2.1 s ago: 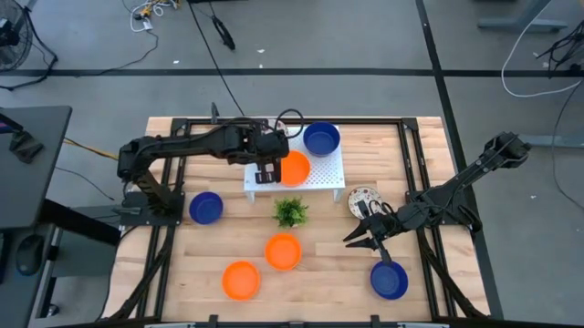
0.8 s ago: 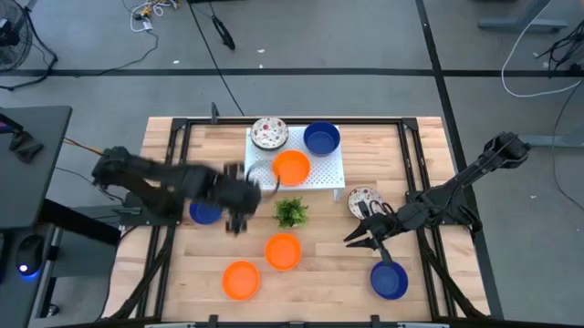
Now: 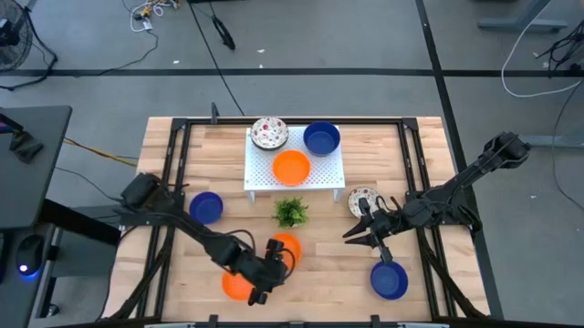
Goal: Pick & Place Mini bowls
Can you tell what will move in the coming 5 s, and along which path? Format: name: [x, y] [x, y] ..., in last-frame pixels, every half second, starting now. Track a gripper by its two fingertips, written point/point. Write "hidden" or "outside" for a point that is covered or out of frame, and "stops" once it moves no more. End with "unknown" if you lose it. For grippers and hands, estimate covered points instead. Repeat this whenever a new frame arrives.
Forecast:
orange bowl: [283, 251] [283, 251] [287, 258] [300, 227] [294, 169] [291, 159] stops
robot's left gripper: [287, 270]/[283, 284] [283, 265]/[281, 274] [280, 271]/[280, 272] [299, 255]/[299, 256] [297, 178]/[297, 178] [295, 174]/[295, 175] [295, 174]/[295, 177] [294, 171]/[295, 182] [266, 200]/[266, 208] [261, 225]/[263, 232] [267, 232]/[269, 239]
robot's right gripper: [345, 242]/[343, 237] [345, 243]/[343, 237] [345, 243]/[343, 237] [345, 243]/[343, 238] [345, 243]/[343, 238] [345, 243]/[343, 238] [345, 243]/[343, 238] [345, 243]/[343, 238] [345, 243]/[343, 238] [337, 247]/[335, 242] [363, 290]/[360, 277]

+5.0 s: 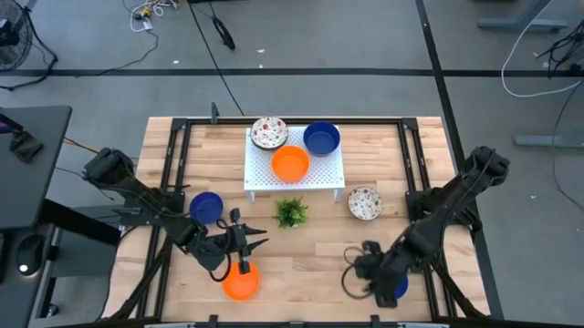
blue bowl: [389, 280] [389, 280] [389, 280] [370, 260] [351, 240] [320, 183] [323, 133] [322, 135] stops
robot's right gripper: [363, 290]/[360, 277] [375, 301]/[379, 288] [372, 290]/[375, 283] [377, 281]/[377, 280] [375, 281]/[375, 281] [330, 204]/[330, 204] [331, 150]/[331, 150] stops

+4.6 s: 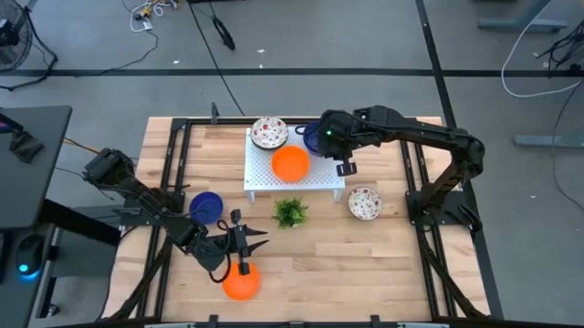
white patterned bowl: [365, 203] [365, 203] [365, 203] [364, 205] [361, 210] [358, 214] [343, 239] [327, 261] [325, 272] [320, 270] [315, 268]
robot's left gripper: [268, 233]/[269, 240] [268, 233]/[269, 240] [268, 233]/[269, 240] [268, 236]/[269, 242] [270, 234]/[271, 241] [270, 234]/[271, 241] [279, 247]/[278, 255] [301, 256]/[296, 267] [311, 259]/[299, 276] [310, 265]/[302, 276] [301, 278]/[300, 279]
robot's right gripper: [331, 151]/[330, 146] [330, 147]/[330, 147] [332, 162]/[332, 161] [366, 222]/[366, 220] [362, 224]/[362, 212] [364, 221]/[364, 218] [352, 254]/[351, 253] [341, 277]/[340, 277] [340, 285]/[340, 285] [334, 278]/[334, 277] [333, 277]/[331, 274]

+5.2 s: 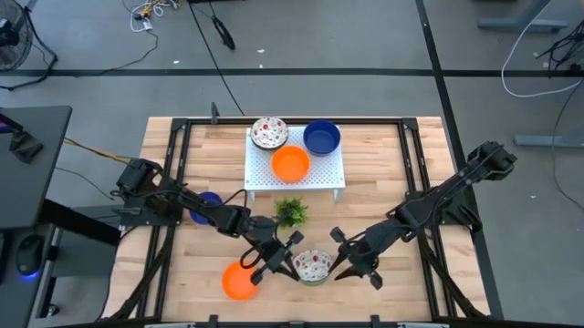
white patterned bowl: [313, 267] [303, 229] [280, 154] hidden hidden hidden hidden hidden hidden hidden [270, 130]
robot's left gripper: [298, 280]/[298, 280] [298, 256]/[298, 257] [280, 160]/[280, 161] [275, 133]/[276, 134] [276, 139]/[276, 140] [278, 136]/[281, 145] [280, 134]/[282, 139] [284, 139]/[284, 139] [274, 137]/[274, 137] [275, 146]/[275, 146] [270, 122]/[270, 122]
robot's right gripper: [334, 279]/[329, 273] [354, 283]/[345, 272] stops

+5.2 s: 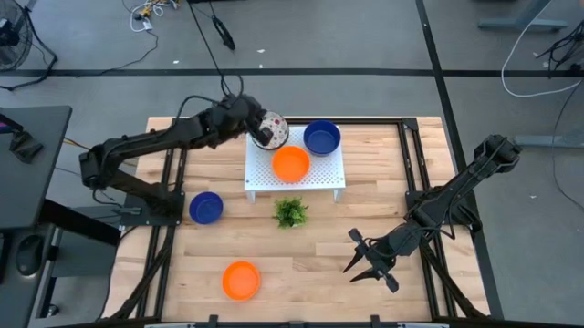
blue bowl: [206, 208] [206, 208] [206, 208] [206, 208] [206, 208] [206, 208] [214, 212] [253, 242] [284, 261] [294, 263] [300, 258]
robot's left gripper: [267, 113]/[267, 113] [270, 111]/[270, 111] [269, 145]/[269, 145] [224, 212]/[225, 213] [207, 222]/[211, 232] [208, 218]/[212, 228] [214, 226]/[214, 227] [252, 260]/[252, 260] [271, 280]/[271, 280] [280, 275]/[279, 275] [290, 262]/[286, 267]
robot's right gripper: [350, 281]/[344, 273] [350, 281]/[344, 273] [350, 281]/[344, 272] [349, 280]/[343, 272] [343, 274]/[337, 265] [341, 272]/[336, 263] [341, 272]/[336, 263] [333, 265]/[328, 255] [324, 260]/[311, 245] [318, 268]/[307, 258] [319, 273]/[318, 272]

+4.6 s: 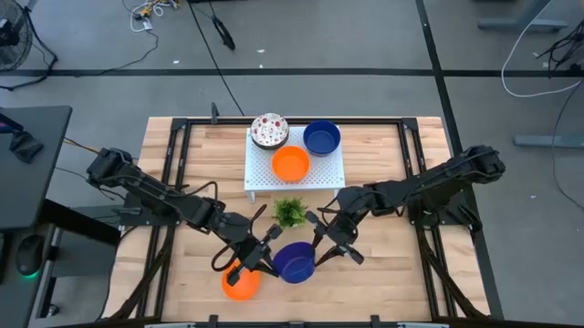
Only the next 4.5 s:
blue bowl: [295, 262] [301, 257] [315, 188] [321, 135] [322, 129] [323, 133] [323, 137] stops
robot's left gripper: [280, 274]/[280, 275] [293, 257]/[287, 266] [279, 217]/[277, 234] [275, 214]/[274, 228] [275, 214]/[274, 228] [275, 214]/[274, 228] [275, 214]/[274, 228] [270, 239]/[266, 253] [247, 298]/[243, 309] [240, 307]/[238, 318]
robot's right gripper: [317, 267]/[308, 260] [320, 274]/[319, 274] [321, 214]/[321, 214] [323, 149]/[323, 149] [323, 150]/[323, 150] [324, 152]/[324, 148] [337, 167]/[336, 156] [343, 248]/[340, 241] [337, 256]/[335, 251] [337, 255]/[335, 251]

